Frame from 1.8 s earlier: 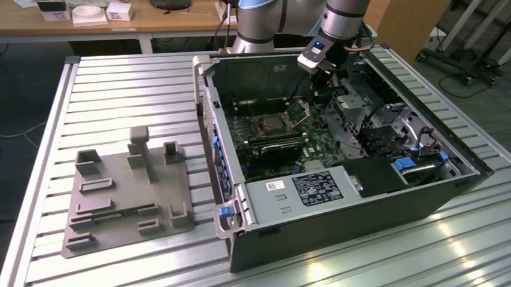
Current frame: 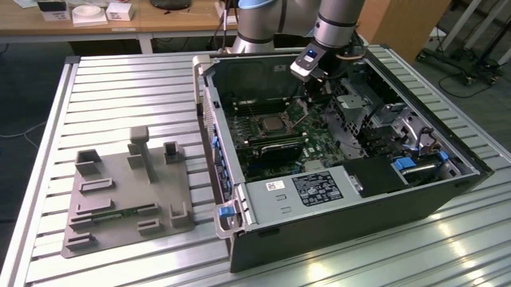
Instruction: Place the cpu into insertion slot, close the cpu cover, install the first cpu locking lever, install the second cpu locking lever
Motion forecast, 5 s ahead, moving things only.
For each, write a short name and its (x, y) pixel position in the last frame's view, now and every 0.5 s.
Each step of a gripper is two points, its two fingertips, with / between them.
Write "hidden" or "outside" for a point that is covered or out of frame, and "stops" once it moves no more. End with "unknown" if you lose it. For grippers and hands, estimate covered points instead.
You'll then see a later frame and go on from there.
first metal cpu locking lever: (300, 120) (298, 119) (296, 118) (294, 116) (292, 116) (289, 116) (287, 116) stops
gripper: (308, 109)/(308, 109) (303, 110)/(303, 109) (299, 110)/(299, 110) (295, 110)/(295, 110) (292, 110)/(292, 110) (288, 111)/(287, 111) (282, 112)/(282, 112) (279, 113)/(279, 113) stops

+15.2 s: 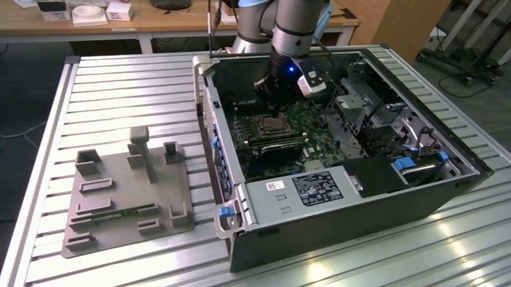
first metal cpu locking lever: (283, 122) (283, 122) (282, 123) (281, 124) (280, 125) (279, 127) (278, 128) (278, 130) stops
gripper: (275, 117)/(275, 117) (275, 117)/(274, 117) (274, 117)/(274, 117) (272, 117)/(272, 117) (271, 118)/(271, 118) (269, 118)/(269, 118) (266, 118)/(266, 118) (263, 119)/(263, 119) stops

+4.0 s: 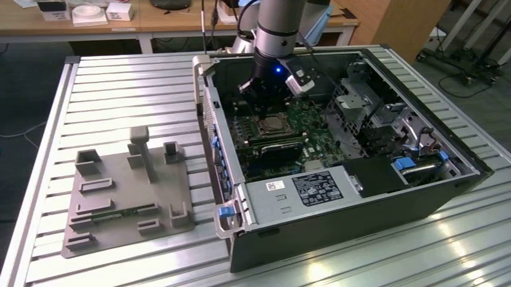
gripper: (262, 119)/(262, 119) (262, 119)/(262, 119) (262, 118)/(262, 118) (262, 117)/(262, 117) (261, 117)/(261, 117) (257, 117)/(257, 117) (251, 118)/(251, 118) (251, 117)/(251, 117) stops

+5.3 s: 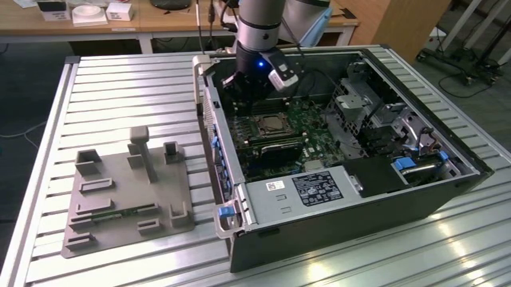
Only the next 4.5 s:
second metal cpu locking lever: (248, 113) (248, 113) (248, 113) (248, 113) (248, 113) (249, 112) (252, 110) (257, 110) (261, 109) (264, 109)

